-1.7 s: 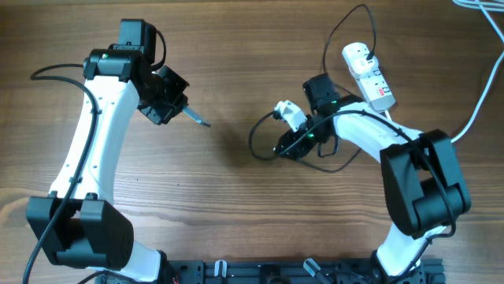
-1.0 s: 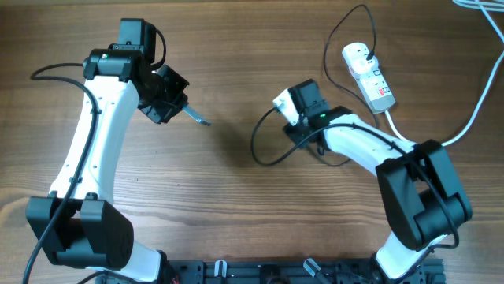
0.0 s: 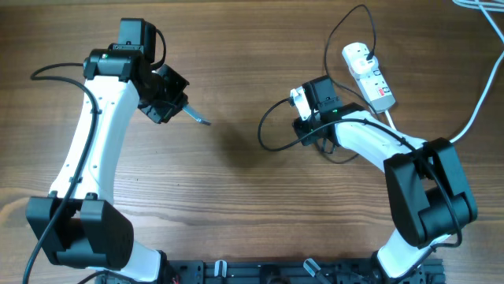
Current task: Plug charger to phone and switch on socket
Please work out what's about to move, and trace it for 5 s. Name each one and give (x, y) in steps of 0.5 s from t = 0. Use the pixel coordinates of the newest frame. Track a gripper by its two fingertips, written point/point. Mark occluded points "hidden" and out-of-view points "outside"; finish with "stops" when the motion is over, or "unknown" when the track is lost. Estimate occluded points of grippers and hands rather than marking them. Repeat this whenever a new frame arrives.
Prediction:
blue-screen smartphone: (187, 110) (187, 110) (187, 110) (198, 94) (206, 86) (208, 84) (208, 84) (210, 79) (221, 45) (227, 42) (232, 40)
black charging cable: (349, 92) (349, 92) (349, 92) (344, 94) (347, 95) (348, 95) (348, 95) (337, 100) (320, 98) (314, 97) (308, 95)
robot's left gripper: (184, 105)/(185, 104) (184, 105)/(185, 104) (184, 105)/(185, 104) (194, 93)/(195, 92) (211, 83)/(211, 82) (211, 84)/(212, 83) (211, 84)/(212, 83) (214, 77)/(215, 76) (232, 40)/(233, 39) (239, 34)/(239, 34) (248, 38)/(248, 38)
robot's right gripper: (301, 130)/(310, 124) (305, 127)/(315, 122) (307, 125)/(311, 123) (301, 134)/(301, 134) (317, 145)/(317, 145) (308, 142)/(319, 137) (312, 145)/(315, 144) (289, 145)/(290, 145) (276, 124)/(276, 124) (255, 120)/(255, 120) (248, 113)/(248, 113)

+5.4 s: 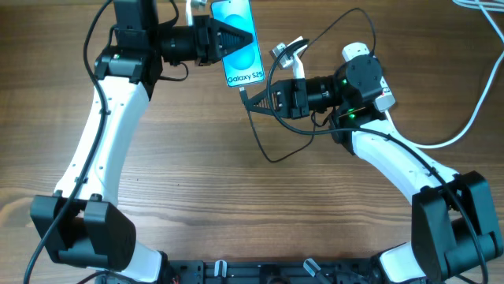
blue-screen smartphone: (238, 42) (236, 41) (234, 41) (232, 40) (233, 40) (235, 41) (238, 42) (244, 49) stops
robot's left gripper: (250, 38)/(250, 38) (245, 37)/(245, 36) (245, 36)/(245, 36) (245, 36)/(245, 36) (245, 38)/(245, 38) (246, 35)/(247, 35) (251, 40)/(252, 39) (263, 51)/(263, 51) (252, 44)/(252, 43) (255, 47)/(255, 46) (255, 47)/(255, 46)
robot's right gripper: (247, 106)/(247, 106) (246, 103)/(246, 103) (248, 100)/(248, 100) (249, 97)/(249, 97) (248, 98)/(248, 98) (249, 94)/(249, 94) (251, 99)/(251, 99) (259, 84)/(256, 85) (260, 107)/(256, 104) (255, 108)/(255, 108) (254, 100)/(252, 100)

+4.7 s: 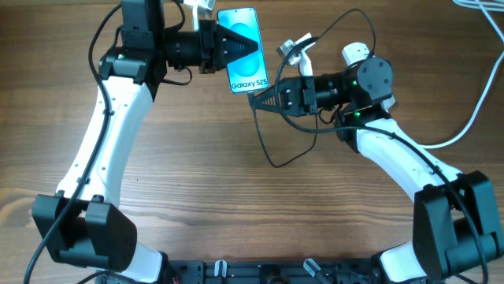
blue-screen smartphone: (243, 50) (243, 50) (243, 50) (242, 49) (242, 49) (242, 50) (243, 50) (248, 55) (253, 60) (257, 64) (255, 67)
robot's left gripper: (255, 47)/(255, 46) (255, 47)/(255, 46) (254, 46)/(255, 46) (254, 46)/(254, 45) (253, 45)/(254, 44) (255, 48)/(256, 47) (256, 48)/(256, 48) (256, 51)/(257, 51) (269, 61)/(269, 61) (270, 62)/(270, 62) (265, 64)/(272, 58)
robot's right gripper: (255, 105)/(253, 103) (253, 99)/(252, 99) (253, 97)/(252, 97) (253, 99)/(252, 99) (253, 100)/(253, 100) (252, 104)/(252, 104) (252, 104)/(252, 104) (264, 89)/(258, 88) (266, 92)/(260, 90) stops

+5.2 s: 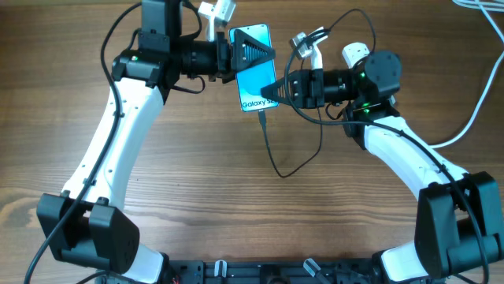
blue-screen smartphone: (254, 68) (249, 86) (243, 94) (236, 102) (229, 111) (225, 115) (225, 116) (225, 117) (223, 117) (222, 117) (212, 120)
black charging cable: (316, 101) (317, 105) (313, 107) (311, 109) (310, 111) stops
robot's left gripper: (259, 63)/(272, 53) (232, 70)/(253, 52) (197, 91)/(228, 71) (175, 96)/(210, 77) stops
robot's right gripper: (263, 93)/(262, 93) (260, 104)/(260, 104) (250, 106)/(251, 106) (240, 121)/(241, 121) (235, 122)/(237, 122) (229, 127)/(231, 127) (227, 126)/(235, 128) (222, 131)/(237, 135) (218, 131)/(236, 135) (217, 131)/(237, 130) (208, 138)/(232, 131)

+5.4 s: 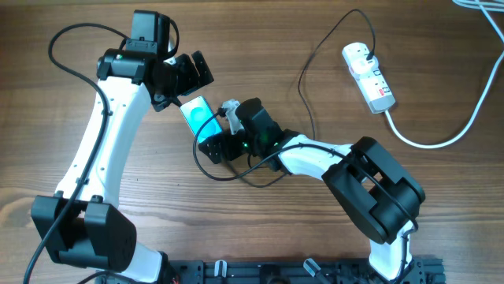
robot's right gripper: (200, 147)/(226, 134) (243, 106)/(273, 98) (355, 90)/(388, 103) (385, 98)/(397, 104) (418, 41)/(418, 41) (369, 79)/(398, 89) (377, 70)/(411, 81) (376, 74)/(410, 84) (380, 74)/(413, 84) (376, 72)/(409, 84) (375, 74)/(408, 86)

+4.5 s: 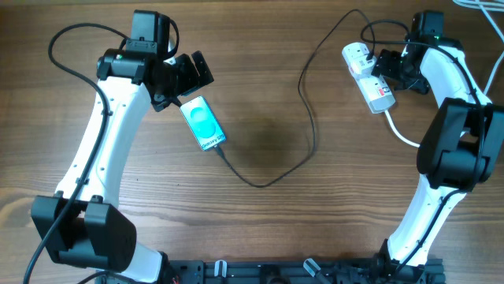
robot's right gripper: (376, 72)/(409, 84) (375, 74)/(408, 86) (378, 71)/(411, 83) (377, 72)/(410, 84) (379, 72)/(412, 85) (382, 73)/(414, 86) (382, 73)/(414, 85) (376, 71)/(409, 83) (373, 70)/(405, 82) (368, 71)/(399, 83) (368, 75)/(398, 88)

